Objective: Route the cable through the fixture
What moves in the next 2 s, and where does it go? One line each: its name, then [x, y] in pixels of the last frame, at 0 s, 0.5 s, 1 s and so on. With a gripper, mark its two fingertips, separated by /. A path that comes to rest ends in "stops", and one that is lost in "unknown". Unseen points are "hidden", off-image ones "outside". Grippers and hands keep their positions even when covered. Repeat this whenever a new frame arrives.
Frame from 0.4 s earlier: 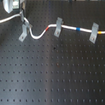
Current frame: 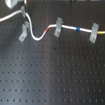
white cable with colored bands: [45, 32] [43, 32] [43, 31] [47, 28] [49, 26]
robot gripper: [24, 18]/[25, 15] [21, 11]/[22, 9] [18, 12]/[19, 10] [16, 18]/[17, 15] [15, 25]/[16, 23]

